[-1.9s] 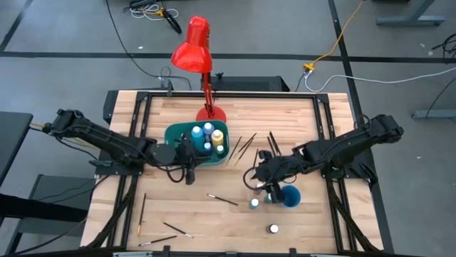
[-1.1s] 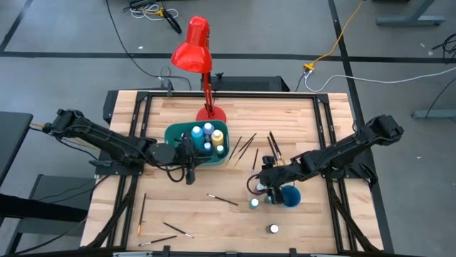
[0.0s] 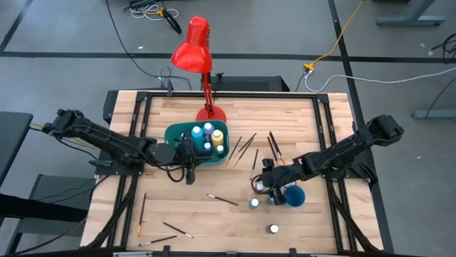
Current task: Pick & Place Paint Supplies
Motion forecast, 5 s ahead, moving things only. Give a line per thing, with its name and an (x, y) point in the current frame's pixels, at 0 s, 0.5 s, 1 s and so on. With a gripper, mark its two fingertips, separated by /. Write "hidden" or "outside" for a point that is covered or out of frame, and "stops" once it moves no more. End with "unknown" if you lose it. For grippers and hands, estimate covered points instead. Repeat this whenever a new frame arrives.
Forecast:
dark red paint bottle: (259, 188) (257, 188) (249, 186) (241, 181) (233, 170) (224, 165) (220, 163) stops
robot's left gripper: (212, 155)/(212, 158) (212, 155)/(212, 158) (212, 155)/(212, 158) (212, 155)/(212, 158) (214, 156)/(214, 159) (215, 154)/(216, 164) (221, 158)/(222, 169) (225, 157)/(227, 168) (225, 158)/(226, 167) stops
robot's right gripper: (259, 193)/(256, 182) (258, 191)/(256, 184) (254, 191)/(253, 185) (243, 182)/(242, 175) (237, 172)/(236, 165) (229, 167)/(228, 160) (222, 164)/(222, 157) (223, 165)/(223, 158) (223, 165)/(223, 158) (223, 165)/(222, 157) (223, 167)/(222, 153)

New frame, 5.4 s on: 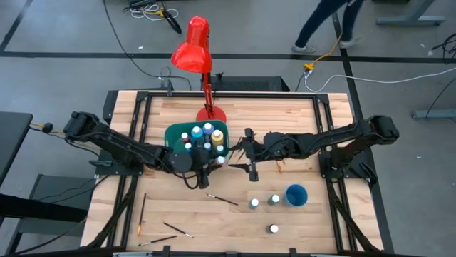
dark red paint bottle: (217, 162) (208, 157) (198, 152) (206, 150) (206, 150) (208, 151) (211, 152) stops
robot's left gripper: (220, 157)/(222, 165) (199, 147)/(204, 154) (195, 145)/(200, 151) (205, 146)/(210, 151) (203, 147)/(209, 150) (205, 147)/(211, 151) (211, 148)/(217, 151) (212, 149)/(219, 154) (212, 149)/(219, 154) (213, 149)/(220, 154) (216, 146)/(223, 152)

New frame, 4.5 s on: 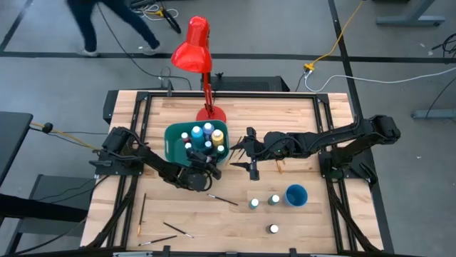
robot's left gripper: (213, 149)/(220, 154) (216, 146)/(223, 152) (217, 145)/(224, 150) (218, 144)/(225, 150) (218, 149)/(224, 158) (225, 181)/(225, 192) stops
robot's right gripper: (230, 164)/(230, 149) (230, 164)/(230, 149) (230, 164)/(230, 149) (230, 164)/(230, 149) (236, 177)/(234, 163) (237, 180)/(235, 166) (235, 180)/(233, 165) (234, 179)/(232, 165) (232, 178)/(231, 163) (252, 191)/(249, 178) (256, 209)/(252, 195)

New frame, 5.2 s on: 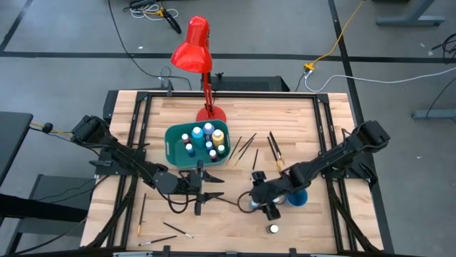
light blue paint bottle: (254, 204) (253, 204) (252, 204) (225, 177) (211, 175) stops
robot's left gripper: (225, 182)/(225, 193) (225, 182)/(225, 193) (225, 182)/(225, 193) (225, 181)/(225, 193) (225, 180)/(225, 192) (224, 184)/(224, 196) (221, 181)/(222, 192) (217, 172)/(220, 184) (216, 164)/(220, 179) (213, 164)/(218, 176) (215, 169)/(220, 181)
robot's right gripper: (254, 209)/(250, 195) (254, 207)/(251, 197) (252, 206)/(249, 200) (224, 181)/(224, 174) (213, 181)/(213, 174) (213, 182)/(212, 174) (213, 183)/(213, 170) (239, 171)/(240, 158) (255, 170)/(257, 158) (255, 177)/(257, 164) (255, 178)/(256, 165)

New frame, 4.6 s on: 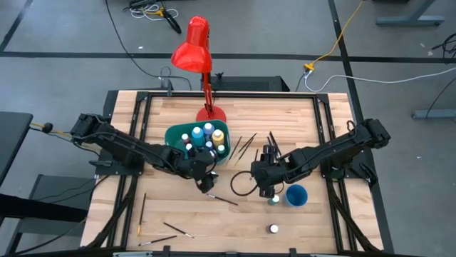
light blue paint bottle: (213, 176) (213, 176) (213, 176) (213, 177) (213, 178) (206, 173) (202, 161) (199, 154) stops
robot's left gripper: (213, 164)/(218, 176) (213, 170)/(218, 181) (215, 168)/(219, 179) (216, 173)/(217, 179) (215, 174)/(217, 180) (206, 163)/(207, 170) (198, 148)/(199, 155) (203, 149)/(205, 155) (204, 146)/(206, 152) (204, 145)/(205, 147) (205, 142)/(206, 145)

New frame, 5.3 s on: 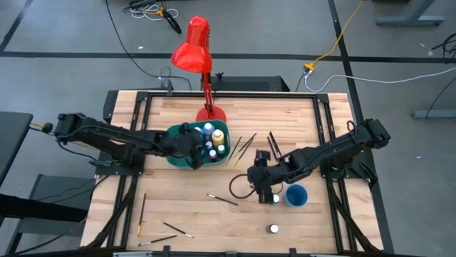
robot's right gripper: (251, 187)/(251, 173) (274, 206)/(271, 193) (275, 205)/(273, 194) (275, 205)/(273, 193) (274, 203)/(273, 194) (274, 204)/(273, 198) (256, 194)/(255, 188) (230, 180)/(228, 175) (226, 177)/(224, 171) (224, 178)/(221, 170) (225, 178)/(221, 167)

